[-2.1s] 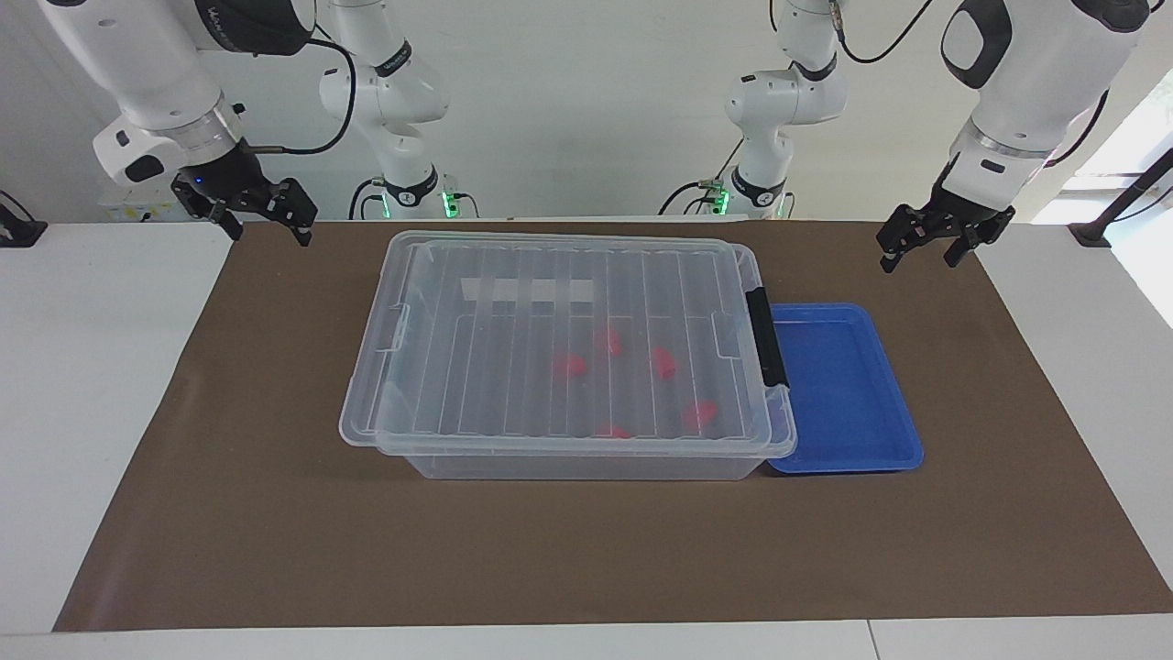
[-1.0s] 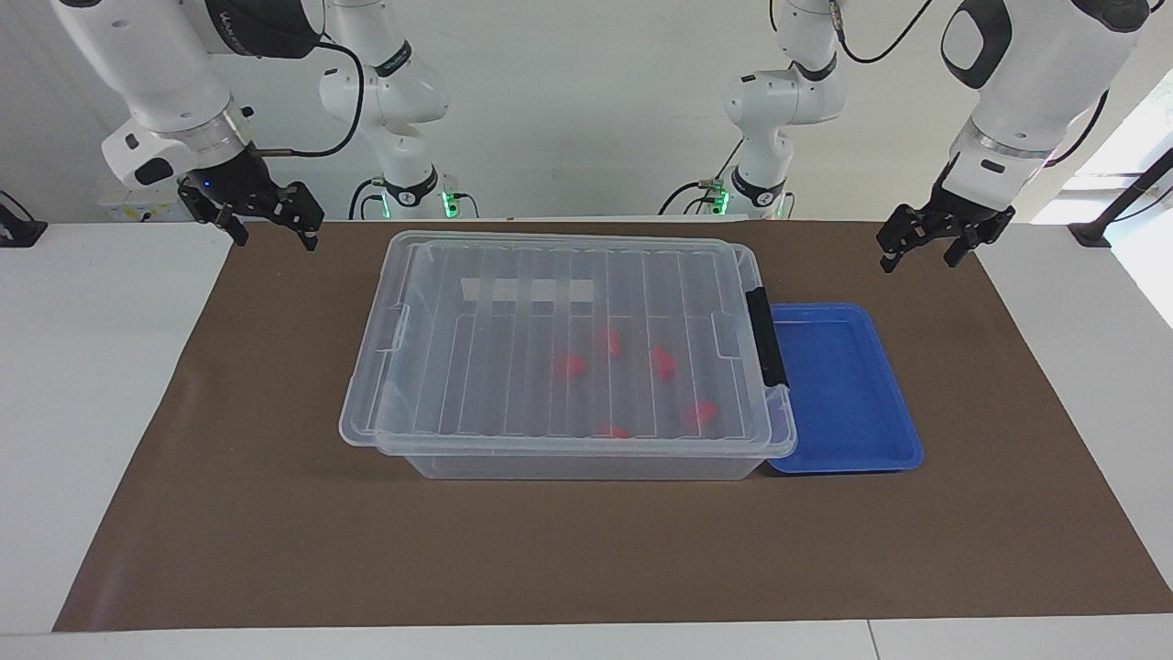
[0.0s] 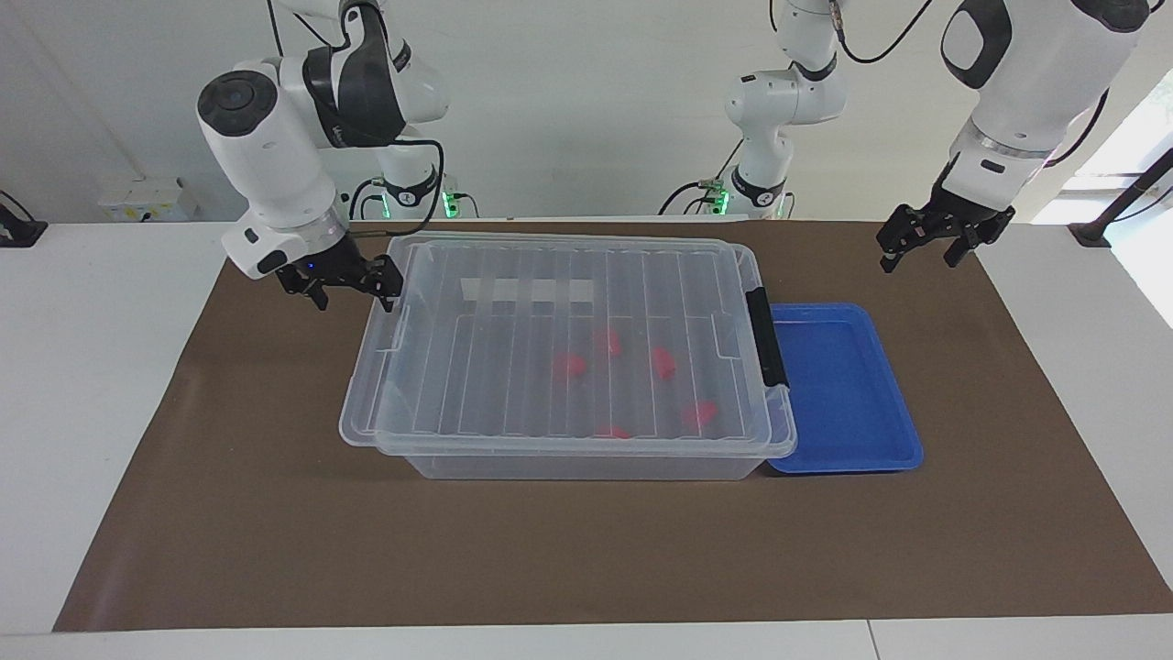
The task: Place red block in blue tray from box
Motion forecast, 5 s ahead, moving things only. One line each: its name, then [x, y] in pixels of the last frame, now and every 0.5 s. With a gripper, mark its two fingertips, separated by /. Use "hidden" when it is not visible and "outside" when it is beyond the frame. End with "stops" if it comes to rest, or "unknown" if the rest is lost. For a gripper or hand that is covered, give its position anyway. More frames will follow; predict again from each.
clear plastic lid: [559, 339] [559, 339] [559, 339] [559, 339] [548, 339] [528, 339] [491, 338] [463, 337] [451, 337] [435, 336] [425, 335]
robot's left gripper: [895, 265]/[955, 258] [895, 265]/[955, 258] [895, 265]/[955, 258] [895, 265]/[955, 258] [895, 265]/[955, 258] [892, 264]/[952, 257] [852, 271]/[914, 267] [741, 299]/[797, 294] [678, 332]/[727, 324] [667, 351]/[712, 342] [657, 365]/[690, 359]
robot's right gripper: [326, 304]/[387, 306] [336, 314]/[394, 316] [340, 313]/[397, 313] [334, 315]/[390, 314] [317, 316]/[374, 316] [290, 317]/[347, 315] [251, 318]/[311, 316] [227, 317]/[287, 314] [219, 317]/[279, 312] [206, 315]/[266, 309] [199, 313]/[260, 308]

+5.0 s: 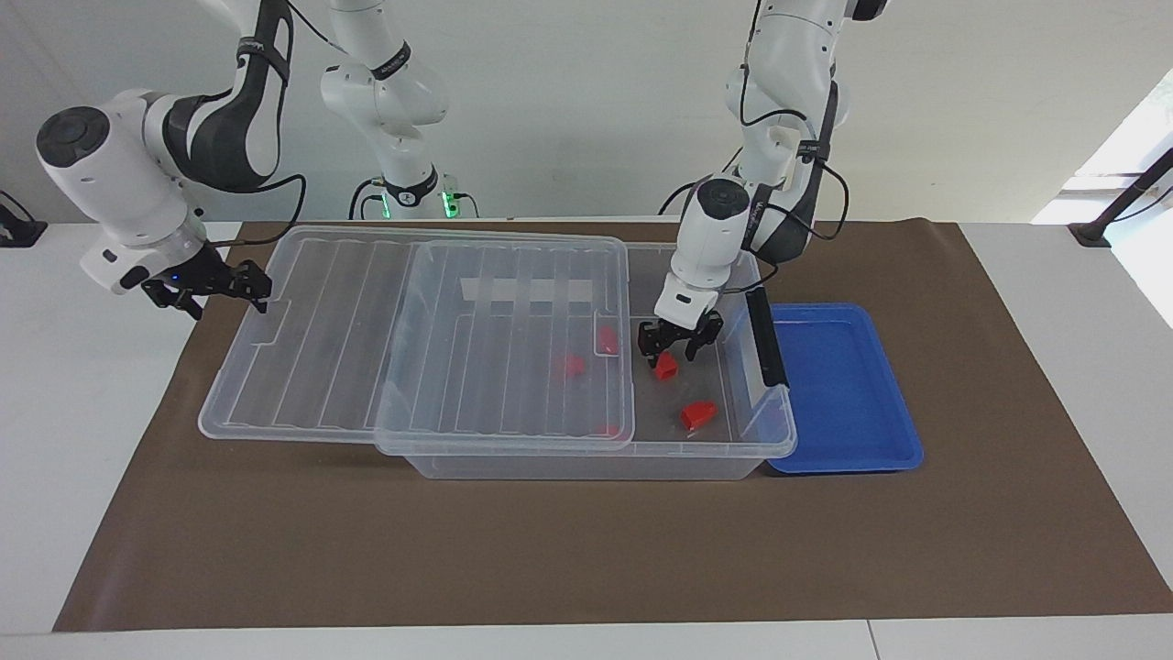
red block: [663, 363] [669, 361] [693, 328] [747, 299] [808, 308] [852, 354] [829, 389] stops
robot's left gripper: [657, 365]/[690, 359] [664, 370]/[680, 366] [687, 335]/[704, 331] [769, 293]/[788, 289] [864, 314]/[884, 312] [843, 382]/[861, 381] [825, 390]/[845, 389] [830, 363]/[883, 361] [873, 293]/[935, 290] [891, 248]/[956, 245] [887, 247]/[952, 245]
robot's right gripper: [199, 313]/[260, 308] [195, 313]/[256, 307] [185, 312]/[248, 307] [195, 300]/[260, 296] [182, 287]/[250, 284] [159, 277]/[228, 275] [167, 271]/[234, 270] [190, 258]/[258, 260] [198, 259]/[264, 262] [204, 259]/[271, 261] [212, 260]/[280, 262]

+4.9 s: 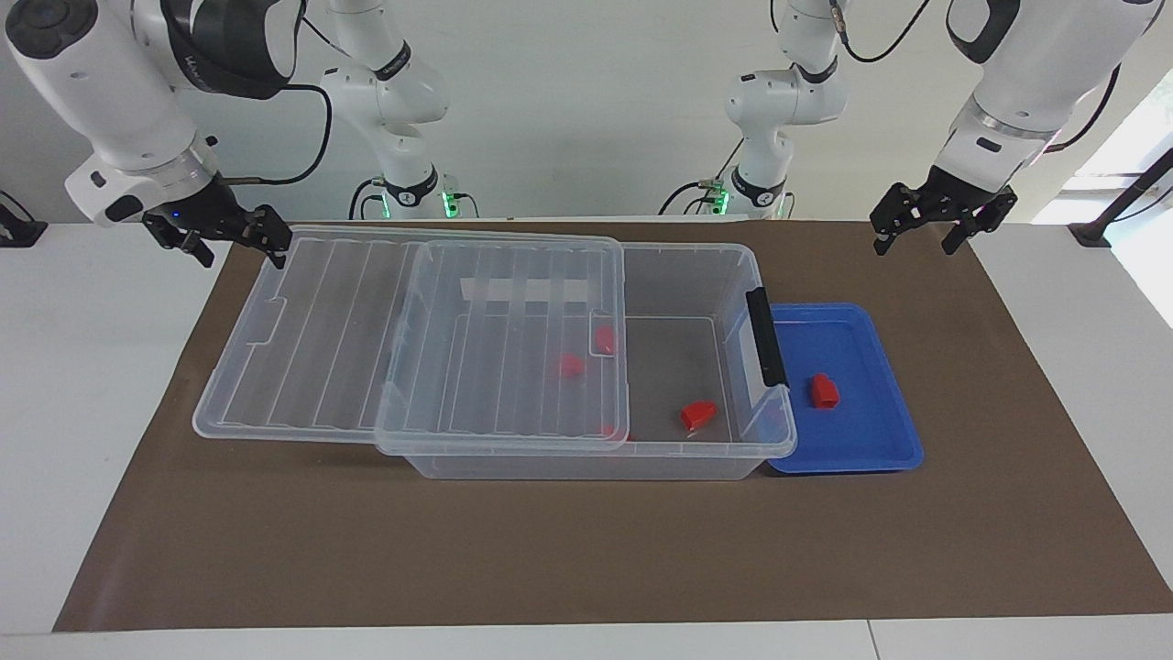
clear plastic lid: [422, 335] [422, 335] [422, 335] [422, 335] [429, 335] [457, 336] [487, 337] [520, 337] [543, 337] [551, 337] [556, 337]
robot's right gripper: [211, 260]/[278, 262] [207, 261]/[275, 263] [163, 286]/[196, 287] [206, 316]/[207, 316] [237, 324]/[238, 324] [268, 329]/[269, 329] [303, 332]/[304, 332] [326, 336]/[327, 336] [347, 336]/[348, 336] [359, 337]/[360, 337] [361, 337]/[361, 337]

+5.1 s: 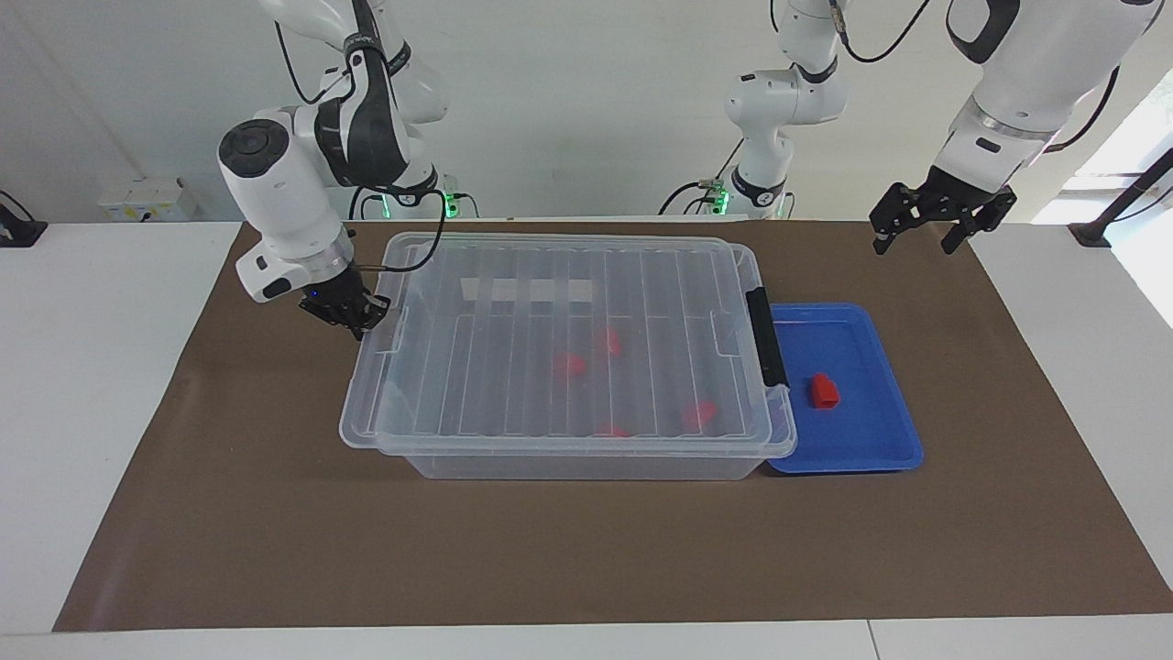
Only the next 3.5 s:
robot's right gripper: [363, 336]/[364, 336] [373, 336]/[374, 336] [373, 334]/[375, 335] [334, 313]/[362, 316] [263, 261]/[327, 268] [260, 244]/[326, 250] [245, 245]/[309, 252] [243, 244]/[308, 251]

